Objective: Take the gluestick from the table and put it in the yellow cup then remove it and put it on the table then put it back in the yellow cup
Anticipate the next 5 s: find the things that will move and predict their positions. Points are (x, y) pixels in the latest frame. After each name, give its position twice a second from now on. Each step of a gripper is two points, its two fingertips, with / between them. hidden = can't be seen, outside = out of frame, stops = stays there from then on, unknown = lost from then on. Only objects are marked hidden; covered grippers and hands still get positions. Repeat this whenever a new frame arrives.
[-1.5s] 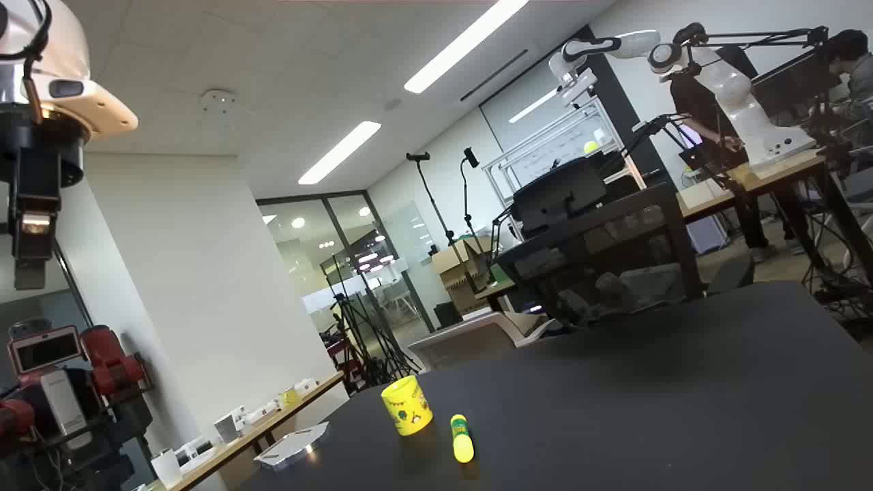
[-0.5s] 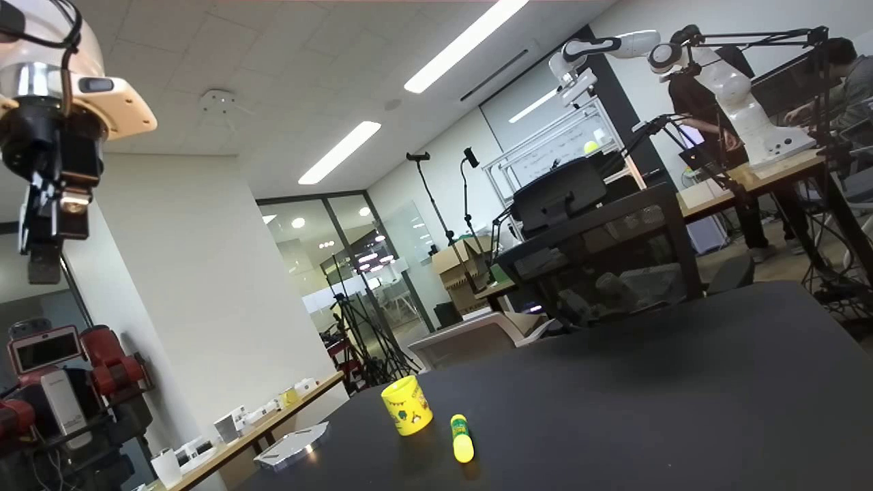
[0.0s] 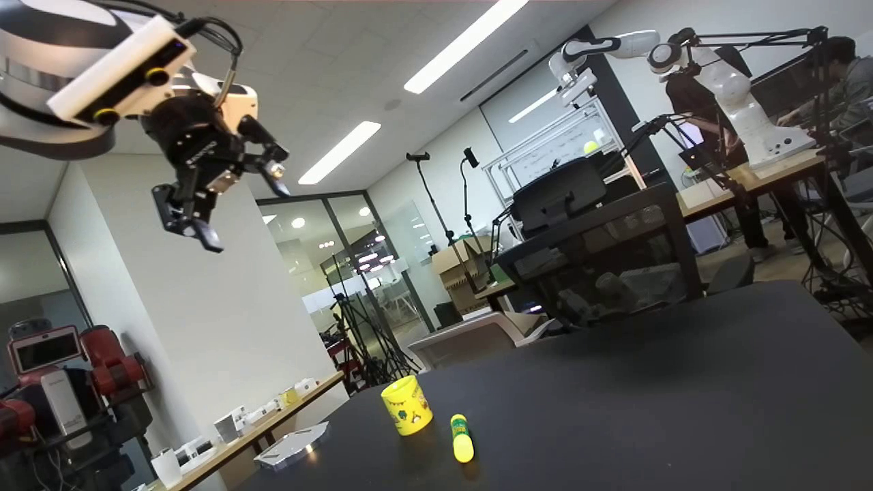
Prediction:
black two-finger gripper: (218, 251)/(286, 195) (260, 250)/(324, 203) (301, 250)/(362, 210) (353, 278)/(402, 246) (388, 321)/(433, 294) (401, 361)/(448, 333) (409, 384)/(456, 357) (419, 417)/(467, 390) (431, 443)/(481, 415) (439, 454)/(488, 427) (450, 457)/(486, 439)

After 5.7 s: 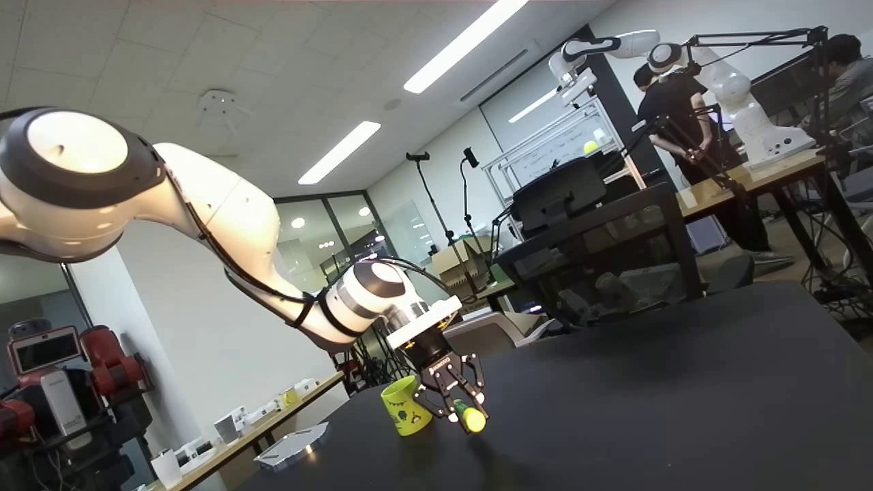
green and yellow glue stick: (468, 415) (451, 366) (433, 344) (419, 350) (411, 359) (411, 360) (410, 354) (409, 346) (410, 351) (412, 363) (415, 377)
black two-finger gripper: (461, 423)/(479, 412) (446, 372)/(458, 363) (431, 351)/(441, 340) (418, 352)/(425, 344) (409, 360)/(416, 352) (409, 361)/(416, 353) (409, 354)/(416, 347) (408, 345)/(415, 338) (409, 350)/(416, 343) (410, 361)/(417, 354) (413, 369)/(421, 358)

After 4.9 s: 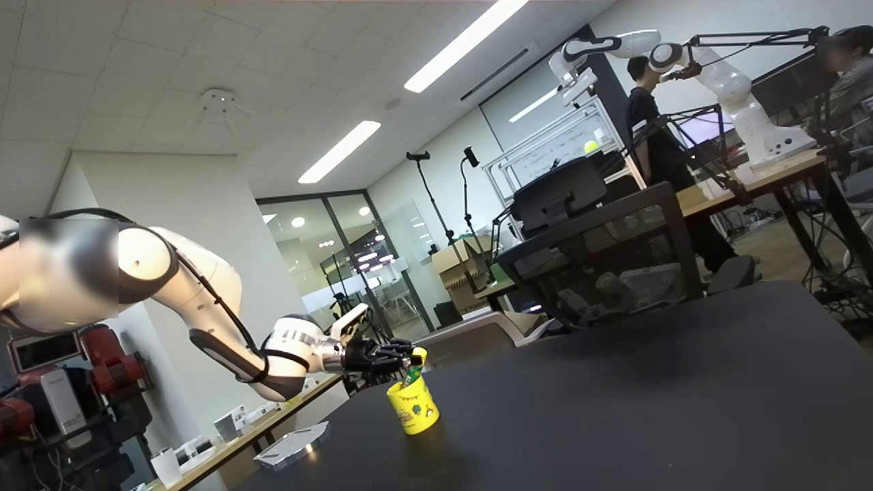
green and yellow glue stick: (415, 372) (415, 388) stops
black two-finger gripper: (413, 368)/(420, 361) (411, 371)/(422, 350) (413, 363)/(428, 338) (417, 357)/(434, 330) (412, 363)/(429, 343) (398, 356)/(420, 346) (389, 349)/(415, 340) (387, 354)/(417, 348) (397, 365)/(426, 355) (404, 377)/(429, 366) (410, 378)/(422, 373)

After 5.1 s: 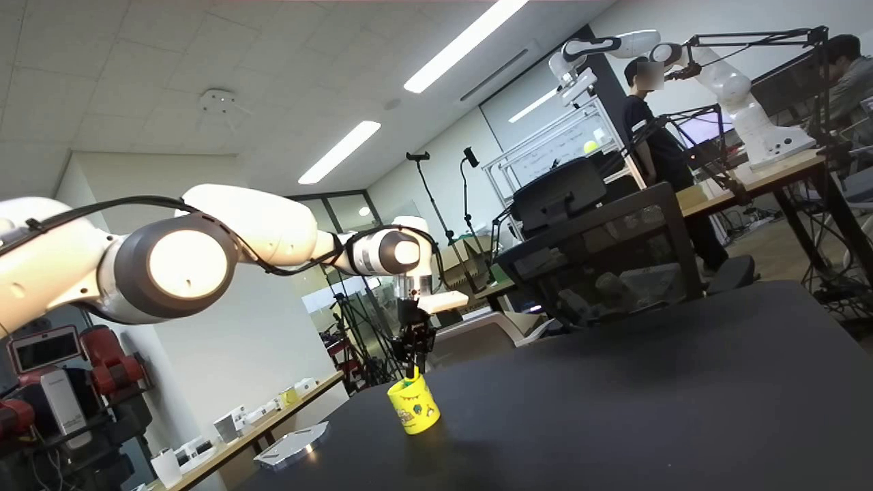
green and yellow glue stick: (415, 390) (404, 378) (393, 368) (376, 377) (359, 387) (344, 397) (346, 410) (351, 419) (355, 425) stops
black two-finger gripper: (411, 378)/(421, 374) (397, 364)/(408, 360) (384, 353)/(394, 349) (364, 364)/(374, 359) (345, 375)/(354, 370) (330, 386)/(338, 380) (333, 396)/(342, 390) (340, 404)/(347, 398) (343, 408)/(351, 402) (345, 407)/(354, 399) (352, 402)/(362, 397)

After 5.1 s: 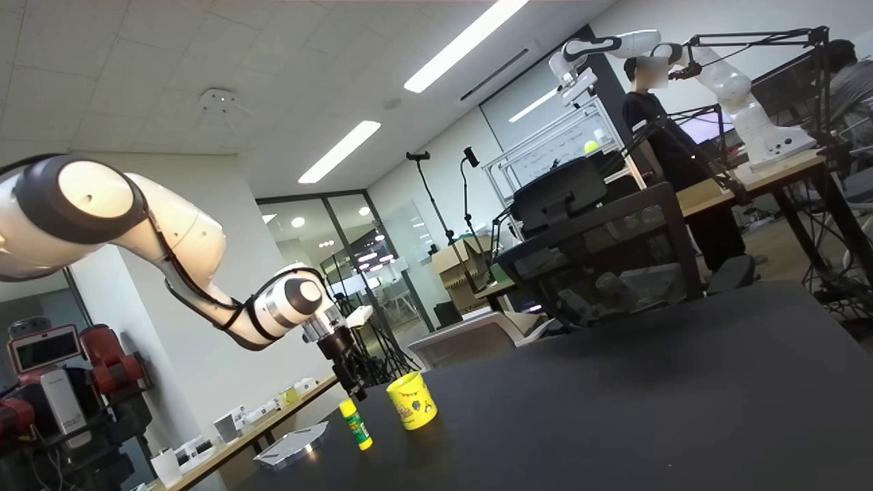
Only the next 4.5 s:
green and yellow glue stick: (356, 424) (356, 424) (356, 424) (356, 424) (360, 419) (375, 373) (388, 345) (395, 357) (403, 379) (410, 392)
black two-finger gripper: (353, 401)/(363, 397) (352, 407)/(363, 403) (351, 417)/(362, 411) (355, 426)/(363, 420) (359, 420)/(367, 413) (372, 377)/(381, 370) (386, 349)/(395, 342) (391, 359)/(402, 353) (398, 381)/(409, 374) (397, 389)/(415, 378)

